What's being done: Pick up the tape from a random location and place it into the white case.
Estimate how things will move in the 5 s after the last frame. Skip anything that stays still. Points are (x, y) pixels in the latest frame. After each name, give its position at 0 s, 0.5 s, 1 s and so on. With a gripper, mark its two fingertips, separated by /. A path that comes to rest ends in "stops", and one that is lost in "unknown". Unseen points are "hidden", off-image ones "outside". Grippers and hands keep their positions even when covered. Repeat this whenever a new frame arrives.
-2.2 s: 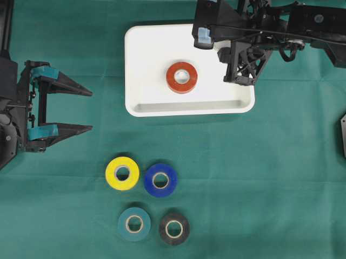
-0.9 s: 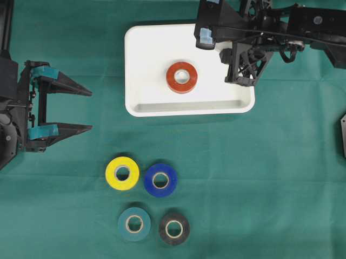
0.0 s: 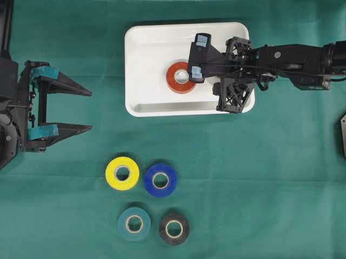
robot's left gripper: (90, 92)/(90, 132) (90, 91)/(90, 132) (90, 91)/(90, 132) (90, 91)/(90, 132) (90, 91)/(90, 132) (90, 91)/(90, 132) (90, 91)/(90, 132) (90, 92)/(90, 132) (90, 92)/(90, 133) (90, 93)/(90, 133) (91, 106)/(87, 147)
robot's right gripper: (210, 89)/(213, 76) (210, 89)/(213, 76) (207, 88)/(214, 56) (215, 62)/(226, 24) (211, 76)/(221, 38) (203, 118)/(207, 77) (230, 118)/(234, 77) (261, 124)/(262, 85) (272, 137)/(273, 106) stops

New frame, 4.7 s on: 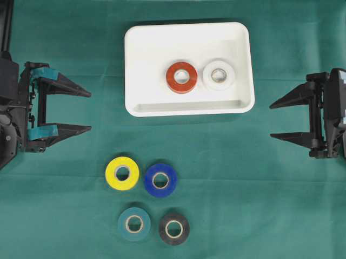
robot's left gripper: (90, 93)/(90, 133) (91, 117)/(84, 158) (87, 144)/(73, 186) (105, 150)/(91, 192) (111, 153)/(98, 194) (115, 156)/(103, 197) (116, 158)/(105, 199) (115, 163)/(104, 205) (118, 164)/(107, 206) (113, 163)/(103, 203) (121, 168)/(113, 205)

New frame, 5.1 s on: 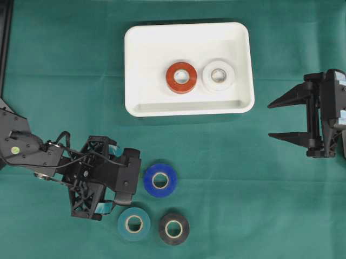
yellow tape roll: hidden (122, 173) (122, 171) (122, 170) (116, 169) (111, 166) (104, 162) (102, 160) (101, 160) (101, 159) (110, 126)
robot's left gripper: (122, 169)/(115, 206) (125, 166)/(119, 200) (123, 176)/(121, 190) (123, 179)/(121, 187) (117, 179)/(116, 187) (110, 175)/(108, 185) (104, 171)/(102, 181) (104, 170)/(101, 180) (102, 169)/(100, 180) (102, 169)/(100, 179) (113, 133)/(113, 143)

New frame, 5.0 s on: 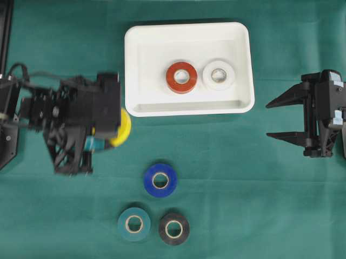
yellow tape roll: (110, 126) (103, 75) (112, 70) (124, 63) (139, 55) (139, 54) (140, 59) (141, 67) (141, 70) (144, 71) (149, 76)
robot's left gripper: (113, 133)/(113, 143) (108, 82)/(111, 91) (106, 74)/(109, 82) (133, 68)/(135, 76) (144, 62)/(147, 70) (144, 62)/(147, 70) (144, 63)/(147, 71) (147, 76)/(150, 83) (147, 75)/(150, 82) (148, 77)/(151, 84) (147, 66)/(157, 95)

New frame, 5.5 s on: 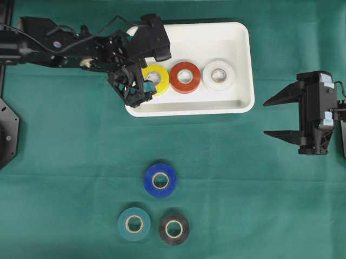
robot's left gripper: (145, 63)/(156, 93) (143, 50)/(154, 83) (146, 59)/(156, 92) (155, 96)/(159, 133) (148, 96)/(150, 132) (132, 87)/(135, 125) (101, 78)/(104, 117) (76, 71)/(78, 113) (70, 71)/(71, 114) (71, 79)/(73, 119) (71, 80)/(73, 120)
robot's right gripper: (265, 135)/(265, 105) (264, 135)/(265, 105) (264, 135)/(265, 104) (261, 133)/(262, 102) (258, 128)/(259, 97) (263, 118)/(266, 85) (280, 110)/(283, 75) (288, 104)/(292, 68) (293, 102)/(297, 65) (290, 110)/(293, 74) (289, 113)/(291, 77)

